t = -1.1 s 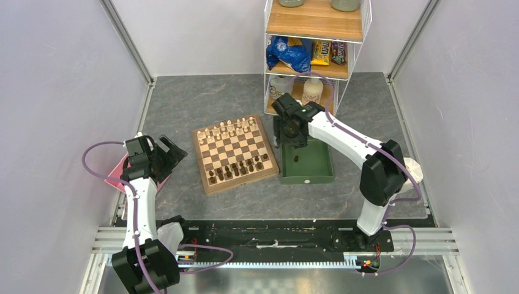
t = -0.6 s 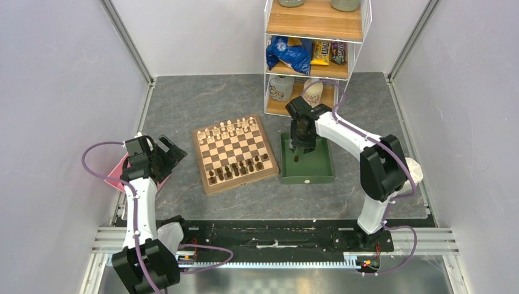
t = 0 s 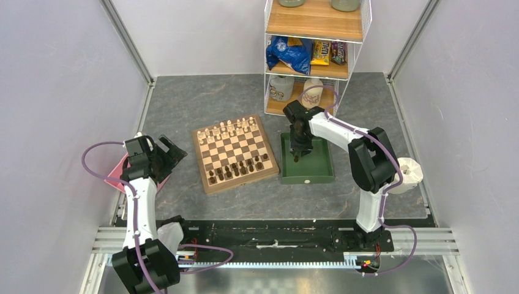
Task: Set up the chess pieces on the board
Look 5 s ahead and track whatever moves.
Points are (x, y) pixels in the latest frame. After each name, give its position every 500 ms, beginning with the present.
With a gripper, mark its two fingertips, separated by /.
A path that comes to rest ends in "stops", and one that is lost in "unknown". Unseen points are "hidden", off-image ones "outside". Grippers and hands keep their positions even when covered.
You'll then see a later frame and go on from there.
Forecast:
dark chess piece: (296, 158) (296, 158) (296, 158) (296, 158) (290, 154) (278, 152) (271, 161) (270, 164) stops
robot's right gripper: (295, 154)/(301, 155) (294, 155)/(300, 156) (295, 156)/(299, 156) (295, 156)/(298, 156) (297, 155)/(298, 155) (277, 149)/(278, 149) (271, 159)/(273, 159) (270, 162)/(272, 162) (268, 161)/(270, 161) (266, 161)/(270, 161) (264, 158)/(273, 157)

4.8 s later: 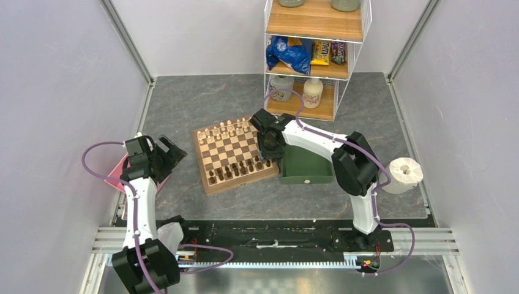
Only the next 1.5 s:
green tray: (307, 158) (307, 158) (317, 158) (326, 157)
robot's right gripper: (264, 161)/(272, 160) (270, 150)/(277, 149) (282, 158)/(288, 158) (290, 138)/(309, 138)

